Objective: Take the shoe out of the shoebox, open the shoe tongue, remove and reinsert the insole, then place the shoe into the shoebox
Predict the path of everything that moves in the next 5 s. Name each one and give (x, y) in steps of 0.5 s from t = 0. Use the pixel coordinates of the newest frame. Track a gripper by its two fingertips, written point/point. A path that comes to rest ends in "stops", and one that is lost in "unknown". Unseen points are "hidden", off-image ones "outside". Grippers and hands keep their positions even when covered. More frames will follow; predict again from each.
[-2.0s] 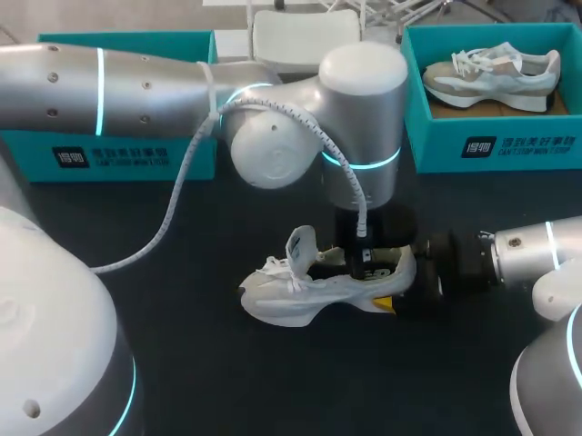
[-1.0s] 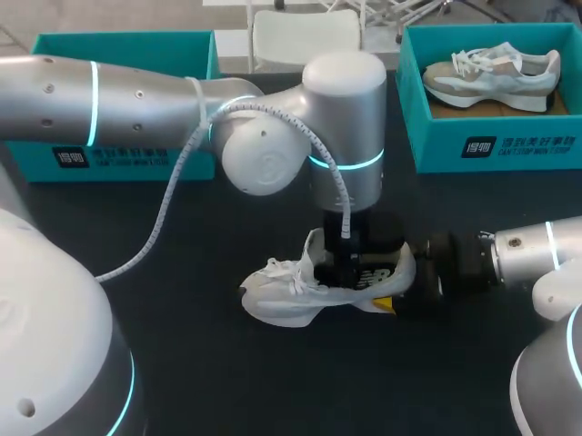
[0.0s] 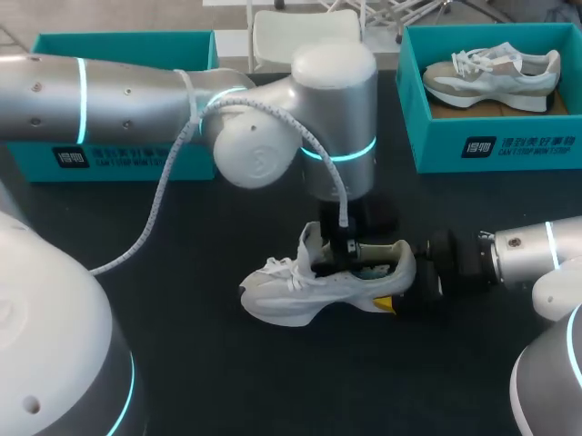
blue and black insole: (333, 278) (334, 273) (336, 266) (344, 255) (346, 257) (348, 260) (350, 262) (351, 261) (354, 260) (368, 234) (398, 184)
robot's left gripper: (343, 280)/(343, 281) (334, 267)/(334, 268) (336, 256)/(337, 257) (350, 246)/(350, 247) (361, 239)/(362, 254) (364, 246)/(363, 265) (363, 239)/(365, 265) (373, 244)/(376, 266) (382, 253)/(383, 256) (397, 228)/(398, 231) (432, 167)/(433, 170)

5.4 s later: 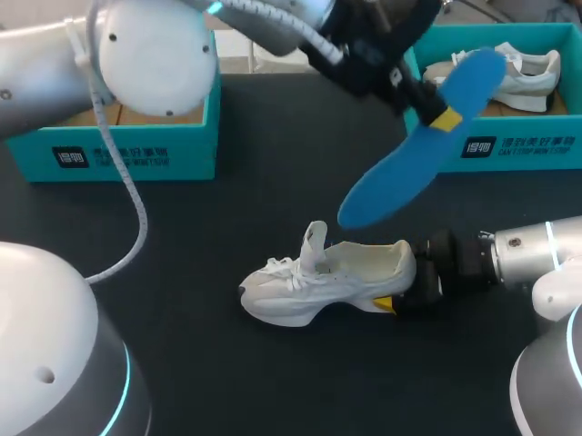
blue and black insole: (421, 144) (413, 126) (405, 109) (403, 102) (387, 102) (351, 111) (350, 119) (349, 127) stops
robot's left gripper: (452, 126)/(453, 128) (449, 85)/(451, 87) (424, 75)/(425, 76) (425, 69)/(426, 69) (395, 40)/(396, 39) (363, 44)/(364, 42) (366, 61)/(366, 58) (362, 68)/(362, 65) stops
robot's right gripper: (374, 305)/(375, 270) (374, 305)/(375, 270) (374, 305)/(375, 270) (374, 305)/(375, 270) (374, 305)/(375, 270) (374, 305)/(375, 270) (374, 305)/(375, 270) (374, 305)/(375, 270) (375, 305)/(378, 266) (386, 302)/(388, 262) (395, 298)/(396, 258)

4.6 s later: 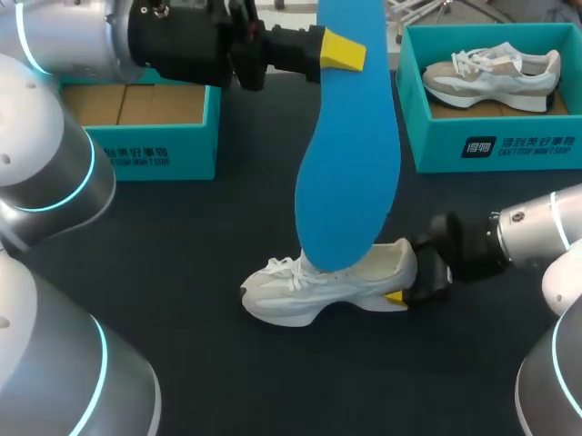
white sneaker: (327, 283) (328, 284) (328, 284) (328, 284) (328, 284) (328, 284) (328, 284) (328, 284) (329, 281) (330, 272) (332, 264)
robot's right gripper: (387, 301)/(390, 262) (397, 297)/(398, 256) (403, 290)/(401, 249) (404, 286)/(404, 244) (404, 286)/(404, 244) (404, 269)/(404, 226) (398, 273)/(397, 231) (391, 268)/(391, 226) (367, 266)/(370, 227) (356, 275)/(357, 264) (360, 273)/(361, 272)

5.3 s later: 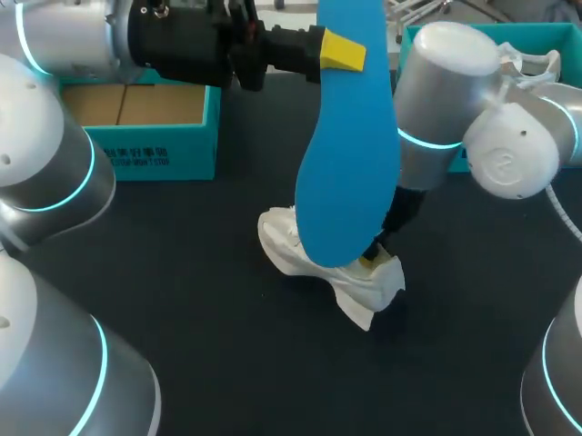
robot's right gripper: (365, 268)/(366, 267) (367, 265)/(368, 264) (354, 281)/(355, 281) (349, 292)/(351, 292) (334, 291)/(359, 293) (346, 284)/(388, 288) (333, 248)/(369, 260) (361, 221)/(380, 240) (378, 206)/(389, 230) (378, 201)/(382, 227) (381, 162)/(386, 195)

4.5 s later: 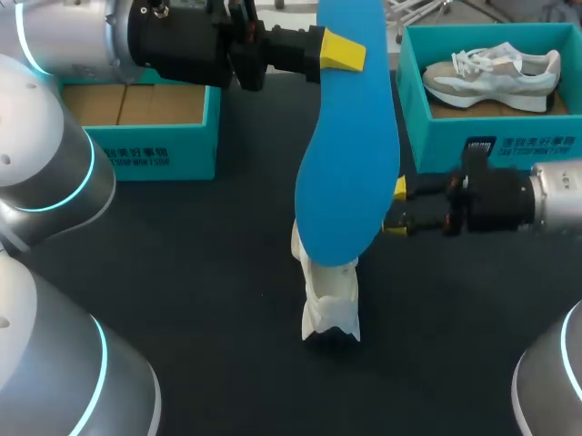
blue and black insole: (349, 129) (348, 134) (329, 129) (309, 136) (296, 157) (283, 178) (280, 180) (289, 186) (312, 192) (326, 192) (335, 194)
robot's left gripper: (361, 69)/(362, 66) (361, 69)/(362, 66) (334, 96)/(334, 96) (327, 104)/(326, 106) (313, 135)/(313, 138) (283, 181)/(283, 185) (278, 190)/(278, 193) (285, 201)/(285, 203) (313, 218)/(312, 219) (336, 223)/(336, 225) (336, 225)/(336, 227)
robot's right gripper: (378, 201)/(382, 227) (381, 162)/(386, 195) (381, 161)/(386, 194) (381, 162)/(386, 194) (381, 162)/(386, 194) (381, 162)/(386, 194) (381, 162)/(386, 194) (380, 160)/(384, 193) (351, 160)/(355, 193) (332, 163)/(334, 181) (329, 176)/(330, 178)

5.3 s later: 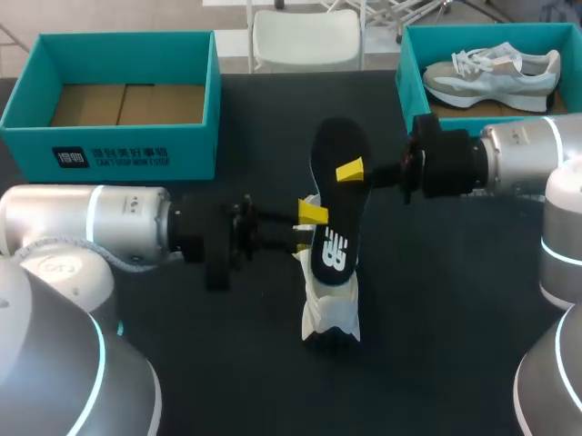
blue and black insole: (339, 198) (357, 206) (358, 208) (358, 212) (354, 214) (350, 217) (347, 216) (346, 212) stops
robot's left gripper: (326, 223)/(324, 240) (268, 206)/(258, 244) (247, 204)/(237, 243) (251, 196)/(237, 238) (294, 166)/(260, 209) (311, 170)/(262, 202) (346, 159)/(290, 185) (365, 162)/(306, 175) (372, 167)/(313, 173) (362, 171)/(302, 176) (338, 178)/(283, 187)
robot's right gripper: (336, 181)/(336, 183) (355, 189)/(355, 190) (354, 189)/(354, 190) (355, 195)/(356, 196) (351, 194)/(351, 196) (347, 198)/(347, 200) (344, 195)/(344, 196) stops

